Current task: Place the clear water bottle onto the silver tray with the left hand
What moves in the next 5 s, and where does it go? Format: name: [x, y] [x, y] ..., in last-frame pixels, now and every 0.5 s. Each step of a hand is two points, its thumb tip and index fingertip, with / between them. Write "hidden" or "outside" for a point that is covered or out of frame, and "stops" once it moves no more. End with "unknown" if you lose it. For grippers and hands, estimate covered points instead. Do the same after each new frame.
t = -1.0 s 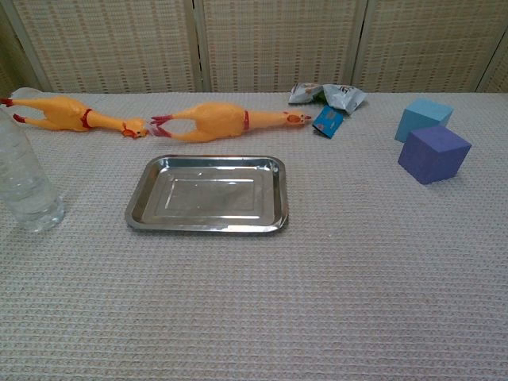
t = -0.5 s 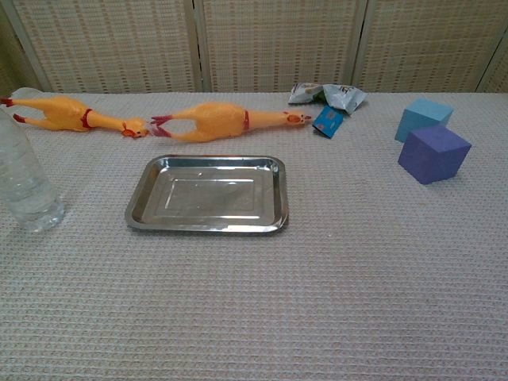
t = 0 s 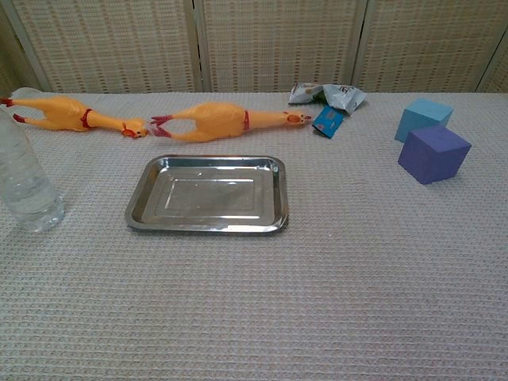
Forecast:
clear water bottle: [17, 168] [17, 168] [17, 168] [17, 168] [14, 171] [9, 150] [40, 141] [3, 137] [28, 152] [29, 135] [60, 146]
left robot hand: outside outside outside [29, 183]/[24, 137] [21, 179]/[25, 152] [10, 154]/[17, 126] [43, 152]/[54, 118] [0, 140]/[8, 103] [32, 168]/[45, 130] [34, 150]/[49, 110] [71, 176]/[80, 137]

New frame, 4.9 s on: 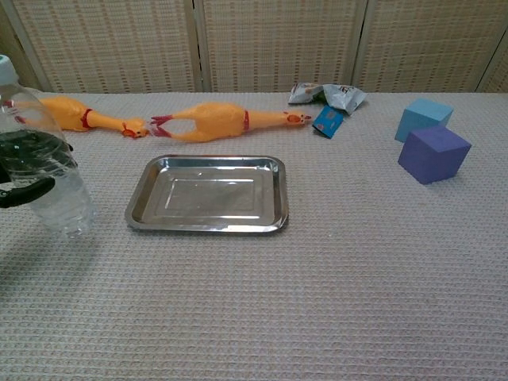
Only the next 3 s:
clear water bottle: [43, 152] [126, 121] [178, 130] [185, 137] [183, 137] stops
left robot hand: [53, 182]/[63, 143] [140, 151]/[146, 114] [190, 157]/[191, 123] [198, 165]/[191, 116] [188, 173]/[184, 118] [136, 184]/[141, 121] [2, 210]/[17, 127]

